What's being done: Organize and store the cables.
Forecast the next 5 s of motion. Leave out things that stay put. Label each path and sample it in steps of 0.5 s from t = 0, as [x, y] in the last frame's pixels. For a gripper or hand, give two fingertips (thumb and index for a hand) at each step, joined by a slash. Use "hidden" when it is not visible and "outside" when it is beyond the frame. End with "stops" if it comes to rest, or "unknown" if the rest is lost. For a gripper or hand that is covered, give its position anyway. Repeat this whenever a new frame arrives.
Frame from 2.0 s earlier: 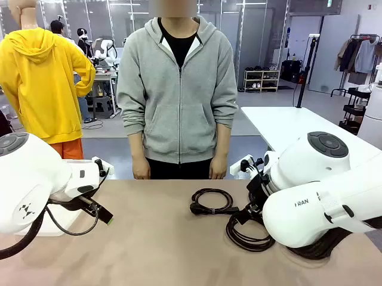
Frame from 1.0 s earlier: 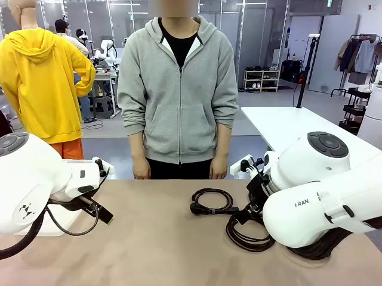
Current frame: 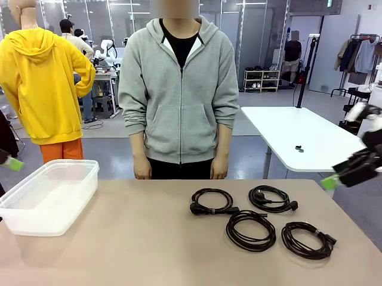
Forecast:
black power cord with angled plugs: [272, 200] [272, 200] [272, 200] [269, 195] [262, 184] [255, 172] [247, 158] [238, 140] [255, 130] [277, 122] [284, 121]
grey cable tie: [298, 147] [298, 147] [298, 147] [298, 147] [298, 147] [298, 147] [298, 147] [298, 147] [298, 147] [298, 147] [297, 137]
hand on the left: [150, 177]/[147, 181] [152, 176]/[149, 180] [159, 176]/[157, 180] [169, 174]/[167, 179] [177, 172]/[175, 177] [184, 169]/[183, 175] [203, 158]/[203, 164] [240, 132]/[240, 137] [267, 129]/[267, 134] [291, 131]/[291, 137] [294, 128]/[294, 134]
hand on the right: [211, 176]/[215, 180] [213, 176]/[217, 179] [220, 174]/[223, 178] [231, 169]/[233, 175] [241, 164]/[246, 169] [252, 160]/[259, 164] [253, 148]/[262, 152] [242, 128]/[250, 130] [254, 118]/[262, 120] [272, 110]/[279, 113] [280, 108]/[286, 111]
robot's left gripper: [22, 169]/[6, 163] outside outside outside outside outside outside [58, 159]/[51, 139] [131, 183]/[129, 158] [143, 184]/[141, 158] [145, 186]/[143, 159]
robot's right gripper: [331, 172]/[320, 185] outside/[375, 182] outside/[379, 182] stops

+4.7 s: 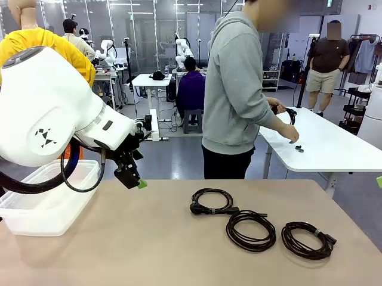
short black power cord: [213, 202] [213, 202] [213, 202] [213, 202] [213, 202] [213, 202] [213, 202] [213, 202] [213, 203] [214, 199] [214, 192]
black power cord with angled plugs: [283, 120] [285, 121] [286, 123] [282, 122] [271, 127] [267, 129] [270, 125] [271, 123] [276, 117] stops
grey cable tie: [298, 147] [295, 130] [292, 115] [288, 111] [281, 110] [275, 115] [277, 112] [277, 110] [275, 107] stops
hand on the left: [295, 135]/[295, 142] [293, 124]/[294, 129] [291, 113]/[293, 117] [286, 108]/[288, 112] [280, 107]/[282, 111] [273, 110]/[278, 116] [274, 109]/[283, 112] [276, 105]/[284, 110] [274, 101]/[278, 108] [272, 100]/[275, 106] [273, 101]/[275, 107]
hand on the right: [278, 108]/[285, 110] [281, 108]/[288, 111] [284, 107]/[290, 111] [281, 105]/[287, 108] [274, 106]/[280, 109] [268, 107]/[272, 112] [269, 105]/[273, 111] [272, 102]/[278, 106] [271, 98]/[278, 101] stops
robot's left gripper: [143, 185]/[142, 159] [161, 188]/[159, 163] [210, 203]/[207, 182] [217, 210]/[214, 191] [217, 218]/[214, 201] [216, 219]/[215, 202] [216, 220]/[216, 204] [213, 222]/[213, 211] [213, 218]/[213, 213] [214, 216]/[214, 213] [213, 192]/[213, 189]

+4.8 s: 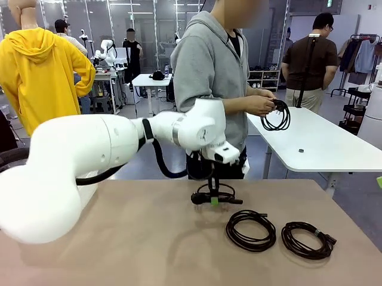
short black power cord: [215, 195] [213, 187] [205, 176] [189, 160] [148, 141] [81, 144] [59, 154] [51, 172] [52, 191] [51, 212] [51, 212]
black power cord with angled plugs: [276, 116] [276, 117] [275, 119] [273, 122] [273, 122] [272, 122] [271, 118] [271, 117] [269, 119] stops
hand on the left: [272, 101]/[275, 106] [273, 102]/[276, 107] [274, 104]/[276, 109] [273, 108]/[275, 113] [274, 107]/[276, 112] [275, 108]/[277, 113] [275, 107]/[276, 114] [273, 106]/[274, 113] [271, 106]/[269, 113] [273, 106]/[272, 111] [279, 99]/[283, 105]
hand on the right: [271, 97]/[277, 100] [272, 98]/[278, 101] [272, 100]/[278, 104] [273, 104]/[279, 108] [275, 104]/[282, 108] [275, 104]/[281, 108] [274, 102]/[280, 105] [273, 101]/[280, 104] [272, 103]/[279, 106] [272, 102]/[279, 106] [272, 98]/[278, 101]
robot's left gripper: [216, 204]/[216, 201] [213, 186]/[213, 183] [211, 187]/[211, 185] [189, 164]/[190, 162] [144, 140]/[145, 138] [70, 149]/[72, 146] [46, 159]/[48, 156] [41, 174]/[44, 172] [45, 189]/[51, 184] [45, 184]/[55, 175] [45, 183]/[58, 172]

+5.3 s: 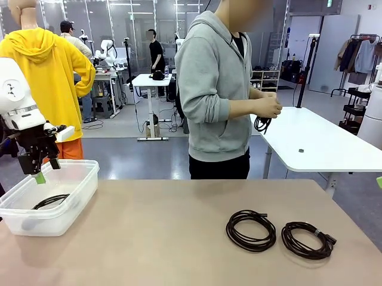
black power cord with angled plugs: [264, 119] [262, 119] [261, 120] [259, 120] [260, 124] [259, 137] [238, 151] [206, 182] [191, 211] [189, 219] [189, 219]
grey cable tie: hidden hidden hidden hidden hidden [258, 148] [241, 157] [210, 192] [192, 224] [190, 231] [190, 231]
hand on the left: [278, 101]/[282, 107] [276, 101]/[281, 105] [273, 105]/[277, 108] [271, 109]/[275, 113] [269, 120]/[272, 125] [258, 131]/[258, 145] [229, 144]/[225, 156] [196, 172]/[192, 180] [181, 195]/[173, 200] [207, 174]/[200, 179] [241, 162]/[238, 168]
hand on the right: [270, 97]/[276, 98] [275, 99]/[284, 101] [271, 102]/[278, 106] [271, 106]/[278, 112] [267, 115]/[272, 121] [259, 131]/[265, 134] [235, 144]/[242, 147] [228, 158]/[233, 161] [233, 155]/[236, 160] [239, 152]/[241, 158] [255, 158]/[256, 163]
robot's left gripper: [43, 183]/[58, 170] [42, 183]/[58, 170] [42, 183]/[58, 170] [47, 163]/[59, 148] [6, 159]/[11, 142] outside outside outside outside [22, 182]/[27, 160] [101, 206]/[111, 178]

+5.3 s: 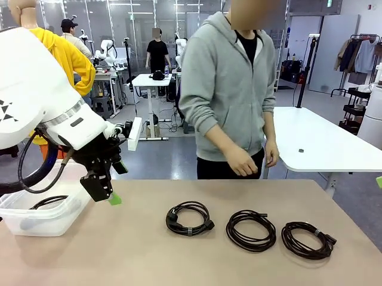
black power cord with angled plugs: [189, 219] [189, 219] [189, 219] [189, 219] [189, 219] [189, 219] [189, 219] [189, 219] [190, 217] [192, 199] [192, 177]
thin black coiled cable: [251, 231] [252, 223] [257, 206] [258, 185] [266, 160] [259, 127] [230, 122] [210, 123] [212, 121] [225, 119] [234, 117]
grey cable tie: [301, 151] [301, 151] [301, 151] [303, 150] [301, 142] [266, 114] [244, 106] [224, 125] [223, 122] [236, 120] [244, 118]
hand on the left: [255, 167]/[255, 173] [264, 187]/[262, 203] [269, 192]/[267, 201] [264, 173]/[261, 179] [270, 145]/[270, 151] [258, 116]/[255, 122] [226, 108]/[229, 117] [211, 119]/[214, 129] [213, 120]/[216, 128] [228, 120]/[230, 128] [237, 118]/[237, 127]
hand on the right: [268, 161]/[268, 167] [284, 146]/[284, 150] [294, 142]/[298, 144] [300, 149]/[305, 150] [300, 142]/[306, 144] [263, 113]/[269, 117] [243, 108]/[248, 108] [224, 125]/[227, 130] [226, 122]/[228, 128] [238, 119]/[241, 123] [247, 117]/[250, 121]
robot's left gripper: [117, 202]/[125, 174] [118, 204]/[126, 176] [159, 229]/[166, 201] [183, 225]/[186, 201] [193, 229]/[195, 208] [187, 236]/[189, 217] [189, 243]/[190, 224] [190, 242]/[191, 228] [191, 237]/[191, 233] [194, 210]/[194, 207] [192, 192]/[193, 188]

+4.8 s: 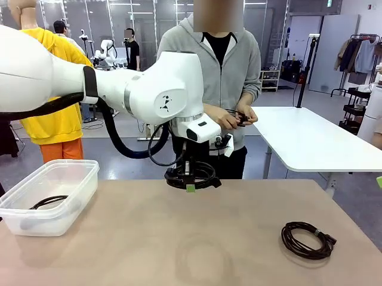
black power cord with angled plugs: [192, 176] [192, 179] [178, 169] [118, 151] [55, 150] [51, 169] [48, 187] [45, 202] stops
thin black coiled cable: [233, 117] [236, 117] [236, 114] [237, 111] [236, 111] [235, 111] [234, 110] [233, 110] [233, 109] [232, 110] [232, 114]
grey cable tie: [244, 119] [246, 118] [246, 118] [242, 110] [242, 112] [241, 111] [240, 110] [239, 110] stops
hand on the left: [237, 119]/[237, 127] [236, 117]/[238, 125] [237, 116]/[239, 125] [236, 110]/[238, 116] [235, 110]/[238, 117] [236, 110]/[237, 116] [237, 109]/[237, 115] [238, 108]/[238, 114] [236, 110]/[236, 116] [235, 111]/[237, 117] [236, 108]/[235, 114]
hand on the right: [247, 117]/[249, 121] [249, 116]/[252, 120] [249, 116]/[251, 121] [244, 107]/[248, 111] [247, 110]/[249, 115] [244, 109]/[246, 114] [242, 108]/[244, 113] [241, 107]/[241, 112] [238, 107]/[241, 111] stops
robot's left gripper: [192, 191]/[192, 188] [191, 194]/[192, 191] [179, 185]/[180, 182] [113, 165]/[115, 162] [54, 166]/[55, 162] [38, 186]/[40, 182] [41, 201]/[42, 197] [44, 203]/[48, 191] [44, 201]/[48, 185] stops

